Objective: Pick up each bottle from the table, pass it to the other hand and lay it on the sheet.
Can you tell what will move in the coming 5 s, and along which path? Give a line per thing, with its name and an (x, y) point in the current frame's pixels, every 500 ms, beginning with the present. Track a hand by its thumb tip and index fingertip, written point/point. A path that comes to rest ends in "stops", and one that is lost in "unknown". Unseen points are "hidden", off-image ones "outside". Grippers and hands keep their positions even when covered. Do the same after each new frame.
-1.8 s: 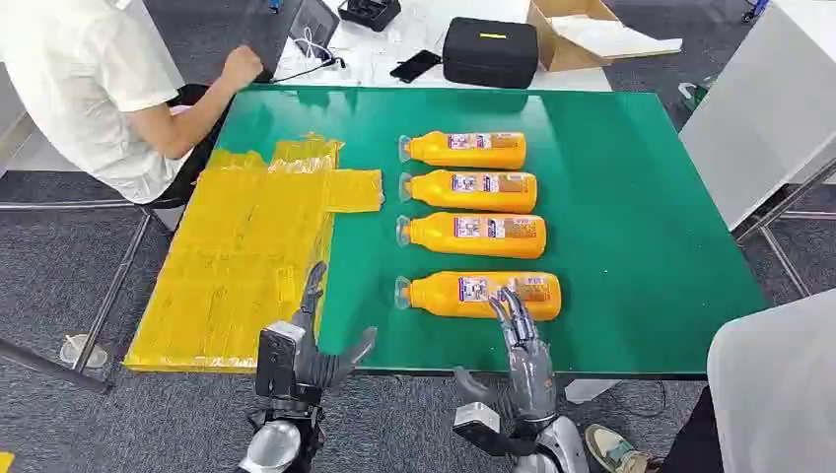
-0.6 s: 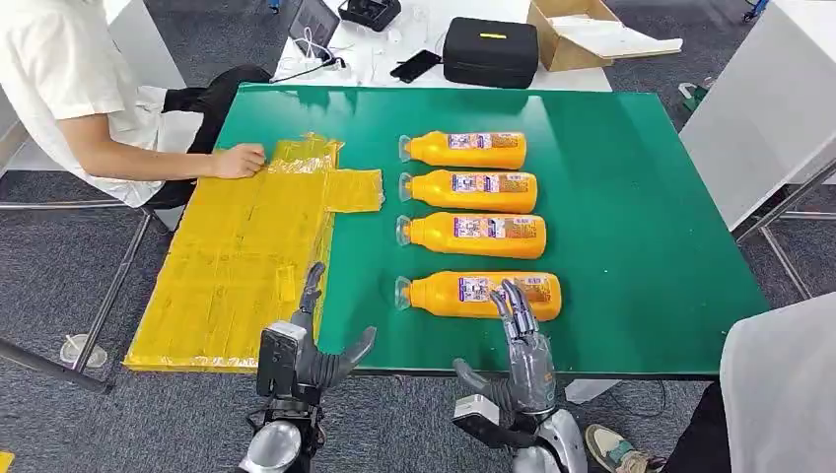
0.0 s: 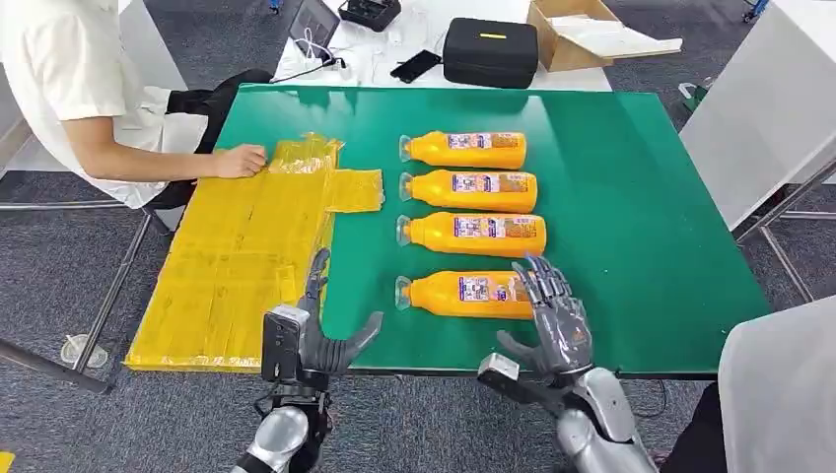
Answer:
orange detergent bottle: (483, 294) (483, 294) (483, 294) (483, 293) (483, 291) (483, 290) (484, 289) (482, 285) (475, 281) (465, 271) (455, 261)
left robot hand: (380, 314)/(325, 250) (392, 314)/(338, 248) (401, 317)/(350, 248) (405, 321)/(356, 250) (406, 321)/(358, 251) (407, 322)/(359, 252) (408, 323)/(360, 252) (404, 320)/(355, 250) (404, 322)/(357, 255) (414, 333)/(375, 264) (416, 338)/(381, 270)
right robot hand: (499, 333)/(515, 264) (496, 327)/(505, 258) (494, 326)/(497, 258) (494, 328)/(495, 264) (496, 324)/(499, 263) (497, 319)/(501, 265) (499, 315)/(504, 266) (501, 315)/(506, 267) (498, 316)/(505, 268) (484, 309)/(500, 261) (469, 301)/(492, 255)

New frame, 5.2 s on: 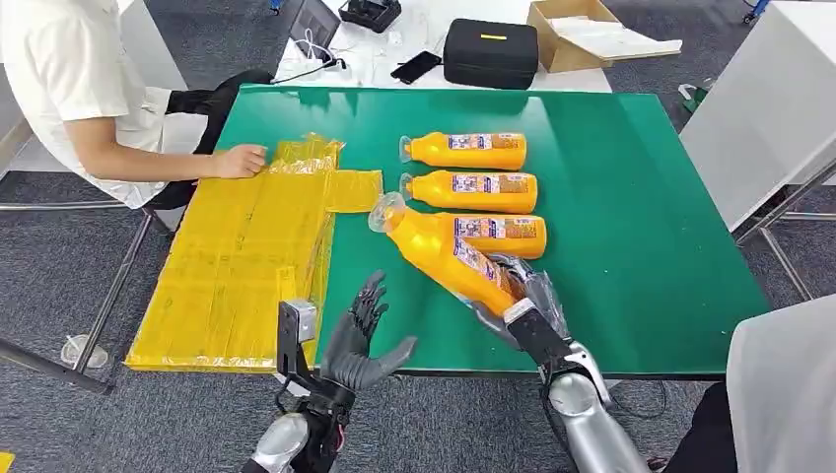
orange detergent bottle: (451, 259) (430, 268) (401, 281) (376, 287) (372, 285) (370, 295) (339, 283) (306, 254) (287, 272) (283, 285) (284, 288)
left robot hand: (414, 338)/(380, 272) (408, 327)/(376, 264) (398, 310)/(368, 252) (392, 307)/(367, 243) (388, 301)/(362, 244) (388, 314)/(357, 255) (365, 297)/(316, 247) (324, 280)/(288, 227) (318, 290)/(301, 242) (319, 296)/(309, 245) (322, 295)/(312, 241)
right robot hand: (464, 299)/(489, 255) (451, 308)/(469, 257) (423, 319)/(441, 269) (397, 331)/(418, 276) (396, 332)/(415, 276) (397, 353)/(427, 259) (477, 296)/(558, 226) (527, 269)/(642, 213) (514, 266)/(623, 195) (504, 269)/(606, 194) (501, 270)/(599, 197)
human hand on the right: outside outside outside outside outside outside (816, 128)/(780, 154) (722, 148)/(692, 168) (705, 162)/(678, 181) (708, 171)/(682, 190) (709, 175)/(683, 196)

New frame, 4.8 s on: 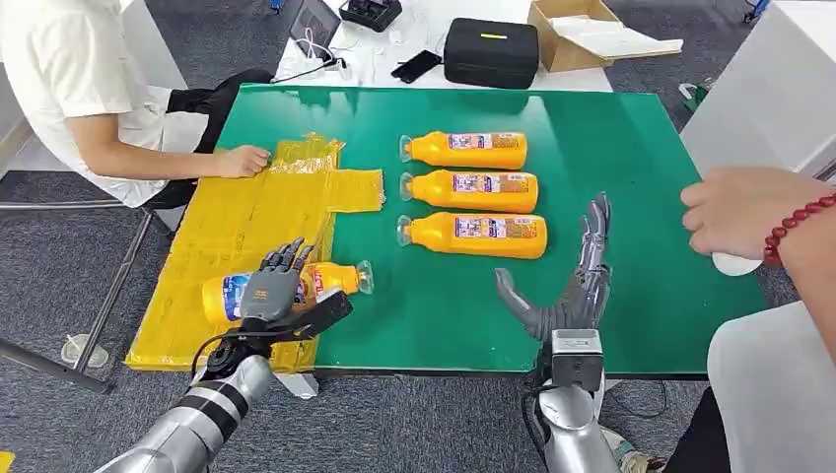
orange detergent bottle: (283, 290) (286, 284) (287, 279) (287, 278) (287, 283) (286, 285) (284, 284) (281, 273) (278, 172) (279, 148) (280, 148)
orange detergent bottle: (475, 234) (475, 234) (475, 234) (475, 234) (477, 235) (486, 250) (490, 282) stops
left robot hand: (320, 298)/(312, 244) (325, 290)/(313, 237) (333, 283)/(318, 224) (361, 286)/(346, 199) (413, 309)/(392, 206) (421, 315)/(392, 212) (427, 312)/(375, 215) (429, 314)/(378, 220) (435, 320)/(388, 227) (439, 325)/(396, 233) (443, 327)/(402, 236)
right robot hand: (500, 270)/(600, 196) (501, 270)/(599, 197) (502, 271)/(598, 199) (498, 276)/(585, 207) (480, 294)/(532, 226) (492, 297)/(539, 229) (510, 302)/(536, 236) (507, 307)/(531, 250) (505, 308)/(530, 252) (503, 308)/(529, 251) (500, 302)/(528, 244)
human hand on the left: (266, 150)/(269, 159) (266, 150)/(268, 159) (265, 150)/(268, 159) (289, 162)/(293, 175) (392, 214)/(400, 238) (417, 232)/(418, 253) (397, 252)/(398, 283) (306, 250)/(313, 280) (305, 158)/(294, 184) (256, 96)/(255, 112) (251, 103)/(255, 116)

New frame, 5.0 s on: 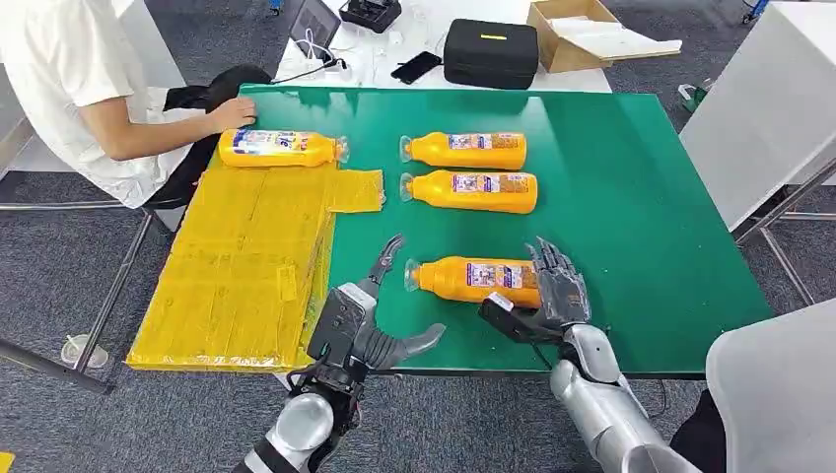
orange detergent bottle: (489, 281) (489, 268) (486, 263) (478, 258) (464, 248) (447, 244) (416, 250) (380, 258) (373, 259) (359, 253) (335, 248)
left robot hand: (443, 327)/(402, 236) (445, 321)/(406, 233) (443, 318)/(403, 231) (435, 310)/(391, 230) (418, 301)/(374, 237) (413, 301)/(381, 240) (404, 289)/(375, 234) (392, 268)/(356, 226) (389, 263)/(353, 224) (377, 255)/(332, 218) (359, 252)/(306, 216)
right robot hand: (500, 302)/(528, 244) (500, 290)/(526, 246) (504, 289)/(524, 249) (501, 296)/(516, 254) (484, 304)/(504, 251) (465, 302)/(487, 249) (433, 309)/(454, 254) (398, 319)/(416, 261) (389, 320)/(409, 262) (403, 313)/(445, 241) (510, 273)/(585, 217)

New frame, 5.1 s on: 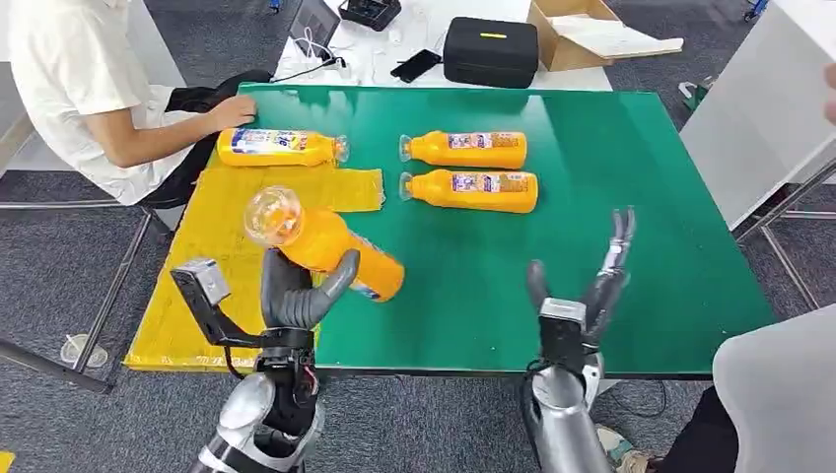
orange detergent bottle: (330, 247) (331, 223) (317, 251) (293, 272) (280, 278) stops
orange detergent bottle: (472, 191) (472, 191) (472, 191) (472, 191) (472, 191) (472, 191) (472, 191) (476, 209) (480, 247) (479, 272) (480, 276)
left robot hand: (355, 252)/(300, 216) (354, 251)/(330, 193) (346, 266)/(332, 222) (337, 276)/(328, 238) (335, 280)/(322, 239) (354, 278)/(342, 220) (383, 276)/(363, 201) (403, 275)/(364, 203) (414, 278)/(367, 211) (426, 287)/(381, 220) (436, 293)/(393, 225)
right robot hand: (536, 264)/(618, 212) (570, 270)/(632, 207) (523, 255)/(606, 198) (500, 252)/(590, 198) (497, 255)/(585, 201) (498, 257)/(585, 205) (486, 274)/(545, 216) (475, 299)/(494, 232) (490, 300)/(509, 237) (486, 295)/(505, 239) (487, 291)/(506, 238)
human hand on the left: (252, 101)/(256, 114) (252, 101)/(256, 114) (252, 101)/(256, 114) (252, 101)/(256, 114) (252, 101)/(256, 114) (252, 101)/(256, 114) (311, 128)/(316, 145) (406, 193)/(411, 214) (417, 233)/(420, 254) (418, 248)/(420, 270) (382, 238)/(374, 270)
human hand on the right: (834, 65)/(826, 76) (752, 84)/(724, 106) (689, 119)/(666, 141) (662, 139)/(641, 160) (702, 113)/(679, 136) (782, 77)/(767, 93) (834, 60)/(828, 69) outside outside outside outside

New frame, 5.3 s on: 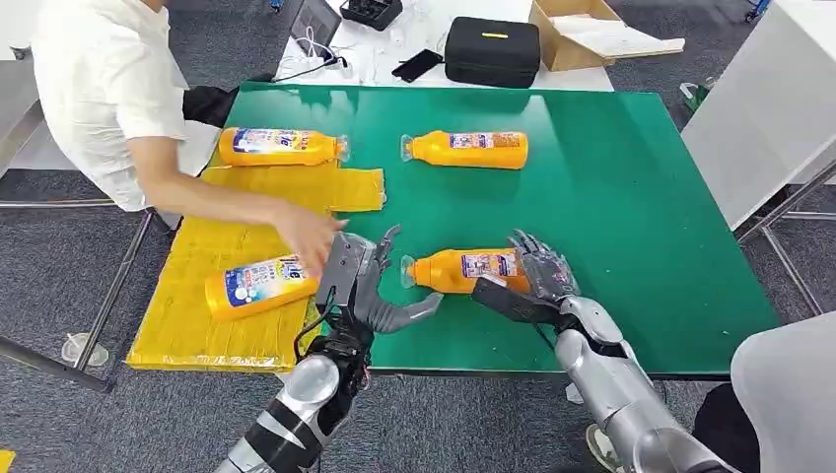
orange detergent bottle: (283, 281) (264, 223) (265, 177) stops
orange detergent bottle: (482, 270) (485, 258) (487, 255) (487, 253) (486, 251) (476, 241) (481, 231) (473, 233) (425, 248) (377, 262) (361, 260)
left robot hand: (440, 295)/(398, 226) (440, 295)/(398, 227) (440, 295)/(398, 227) (441, 294)/(398, 225) (442, 293)/(401, 224) (432, 285)/(384, 224) (414, 301)/(367, 251) (402, 314)/(361, 271) (399, 296)/(358, 253) (396, 278)/(356, 235) (391, 269)/(350, 227)
right robot hand: (490, 289)/(509, 236) (495, 284)/(516, 238) (498, 284)/(518, 241) (500, 284)/(519, 245) (502, 285)/(520, 245) (495, 293)/(510, 242) (496, 296)/(515, 238) (486, 298)/(510, 240) (447, 310)/(465, 248) (409, 323)/(420, 257) (396, 321)/(406, 256)
human hand on the left: (346, 223)/(328, 264) (316, 212)/(300, 235) (298, 142)/(292, 159) (266, 101)/(272, 116) (256, 104)/(260, 117) stops

